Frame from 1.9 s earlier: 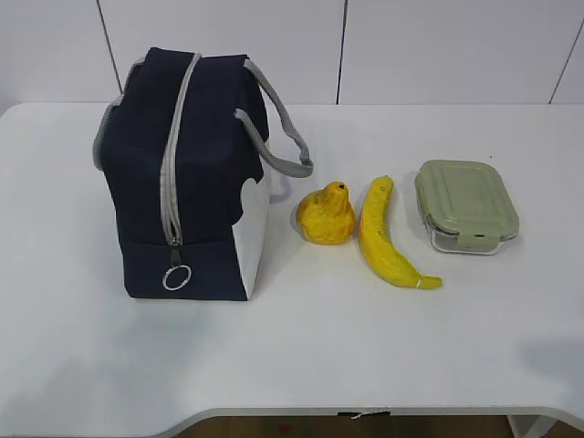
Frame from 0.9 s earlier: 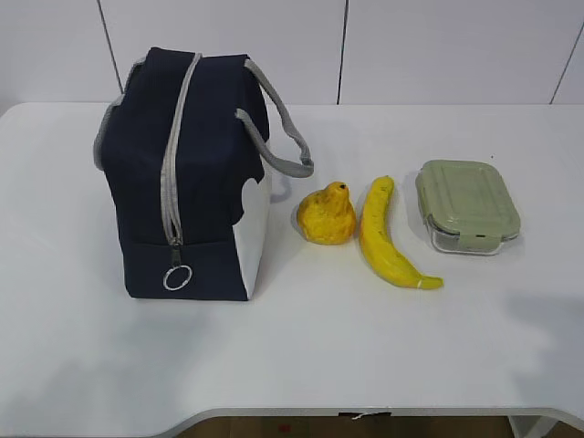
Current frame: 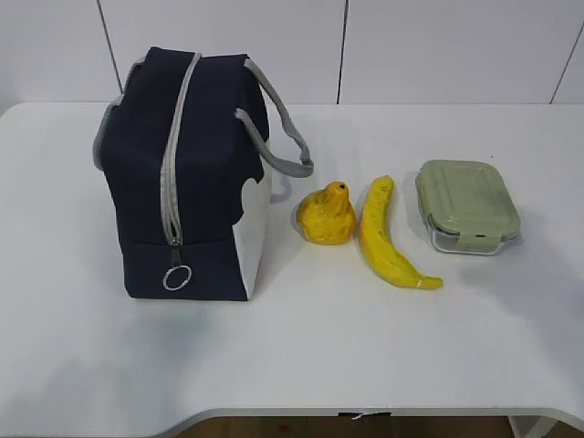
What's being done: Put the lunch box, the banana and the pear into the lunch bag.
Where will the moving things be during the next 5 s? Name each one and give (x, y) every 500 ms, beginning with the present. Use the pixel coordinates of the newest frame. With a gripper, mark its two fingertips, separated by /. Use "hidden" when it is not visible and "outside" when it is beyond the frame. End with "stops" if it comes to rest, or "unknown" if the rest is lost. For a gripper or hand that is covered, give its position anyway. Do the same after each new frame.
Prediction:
robot's right gripper: outside outside (571, 177)/outside (545, 190)/(568, 209) (528, 162)/(547, 184) (535, 160)/(564, 181) (523, 179)/(551, 199) (530, 168)/(551, 192) (523, 164)/(541, 188) (514, 169)/(531, 191) (504, 173)/(521, 195)

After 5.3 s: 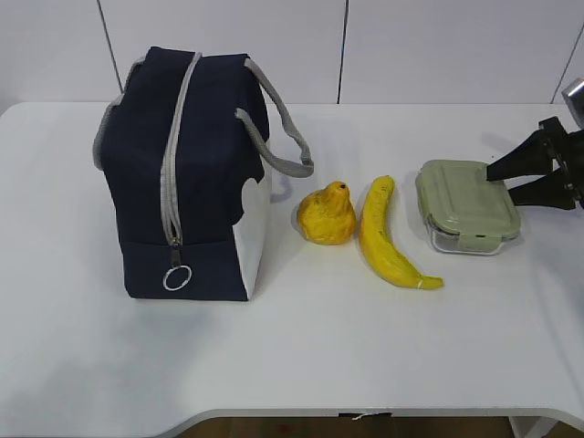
clear lunch box with green lid: (468, 206) (466, 206) (463, 206) (460, 206) (459, 206) (458, 206) (458, 204) (457, 203) (455, 203) (451, 200) (452, 175)
robot's right gripper: (490, 175)/(508, 196) (486, 184)/(503, 205) (477, 190)/(496, 210) (478, 192)/(495, 209) (479, 191)/(494, 209) (479, 191)/(493, 208) (479, 192)/(493, 208) (478, 189)/(492, 207) (478, 188)/(492, 207) (472, 184)/(487, 201) (470, 162)/(486, 179)

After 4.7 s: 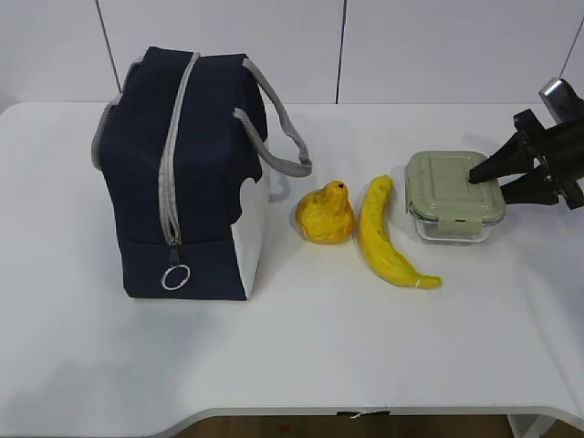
clear lunch box with green lid: (454, 196) (451, 163) (430, 120) (384, 86) (315, 62) (274, 48) (252, 41) (237, 37) (234, 38) (231, 39) (228, 48)
robot's left gripper: outside outside outside outside outside (2, 157)/(27, 148) (52, 100)/(74, 90) (114, 72)/(134, 61) (125, 89)/(145, 82) (118, 91)/(140, 84) (131, 110)/(138, 108)
robot's right gripper: (474, 177)/(489, 195) (470, 144)/(486, 162) (456, 101)/(471, 121) (410, 62)/(424, 87) (342, 41)/(355, 72) (287, 31)/(301, 66) (277, 9)/(289, 48) (277, 2)/(289, 42) (273, 3)/(285, 43) (273, 3)/(285, 43) (257, 7)/(271, 47)

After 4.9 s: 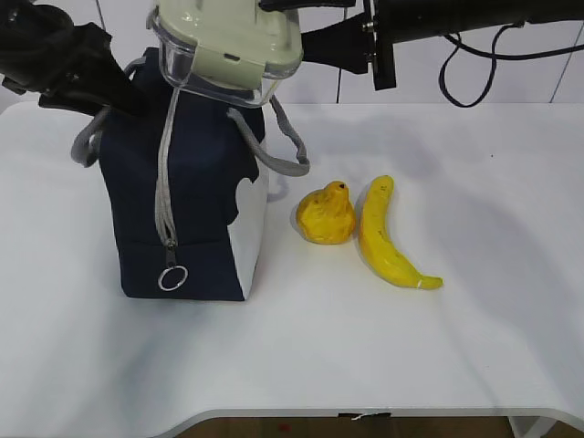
navy and white lunch bag: (183, 177) (176, 175) (168, 172) (169, 169) (200, 158) (217, 155) (216, 157) (215, 156) (214, 157) (212, 158) (203, 155)
clear lunch box with green lid: (226, 41) (234, 71) (243, 101) (249, 127) (246, 135) (244, 146) (240, 156) (237, 158) (233, 162) (228, 168) (218, 170)
robot's left gripper: (127, 113)/(144, 107) (124, 83)/(125, 83) (134, 51)/(135, 50) (188, 72)/(190, 72) (208, 46)/(209, 46) (224, 66)/(225, 65) (218, 67)/(219, 67) (213, 67)/(214, 67) (212, 68)/(213, 68) (213, 66)/(214, 65) (188, 58)/(189, 57)
robot's right gripper: (265, 5)/(278, 46) (261, 53)/(276, 85) (273, 102)/(290, 126) (271, 105)/(288, 129) (243, 98)/(262, 120) (251, 132)/(270, 149) (252, 149)/(269, 167) (251, 151)/(270, 170) (244, 152)/(269, 175) (259, 152)/(281, 177) (285, 148)/(311, 164)

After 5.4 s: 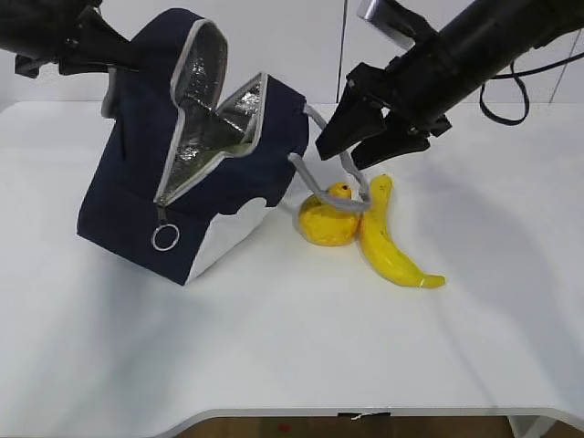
navy and white lunch bag: (186, 151) (170, 159) (167, 161) (167, 161) (167, 161) (167, 161) (167, 161) (165, 161) (164, 162) (166, 162) (173, 157)
yellow banana: (384, 241) (384, 241) (384, 241) (384, 241) (384, 241) (384, 241) (390, 240) (393, 244) (392, 197) (294, 90) (229, 93)
robot's left gripper: (139, 61)/(140, 60) (114, 86)/(115, 86) (115, 88)/(116, 87) (115, 88)/(116, 87) (115, 88)/(116, 87) (115, 88)/(116, 87) (115, 88)/(116, 87) (114, 90)/(115, 89) (111, 95)/(112, 94) (117, 91)/(118, 90) (127, 74)/(128, 73)
robot's right gripper: (320, 153)/(351, 162) (369, 182)/(406, 182) (381, 196)/(418, 192) (372, 219)/(407, 215) (361, 227)/(396, 225) (359, 238)/(394, 236) (367, 250)/(393, 248) (375, 255)/(396, 253) (370, 199)/(391, 200) (267, 58)/(285, 77) (184, 75)/(201, 95)

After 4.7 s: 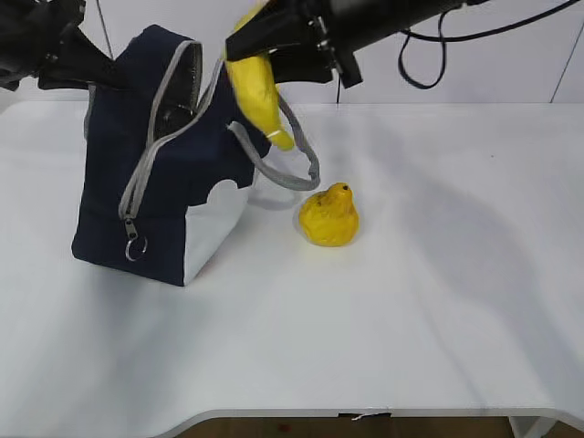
navy and white lunch bag: (169, 159) (176, 155) (179, 149) (179, 146) (180, 148) (186, 149) (189, 150) (188, 151) (181, 149) (165, 154) (154, 160)
yellow banana: (253, 75) (210, 107) (186, 100) (175, 67) (180, 82) (191, 114) (193, 125) hidden (162, 146) hidden hidden
robot's left gripper: (123, 82)/(124, 81) (131, 70)/(132, 69) (136, 72)/(137, 72) (136, 72)/(137, 71) (136, 72)/(137, 71) (140, 63)/(141, 62) (144, 65)/(144, 64) (144, 65)/(145, 64) (128, 66)/(129, 65) (99, 85)/(99, 84) (74, 115)/(75, 114)
robot's right gripper: (232, 54)/(249, 76) (176, 99)/(192, 119) (173, 80)/(187, 101) (161, 14)/(170, 43) (165, 74)/(179, 92) (171, 117)/(187, 128) (173, 131)/(190, 140) (168, 125)/(198, 140) (178, 108)/(213, 117) (241, 74)/(281, 73) (287, 86)/(329, 87)

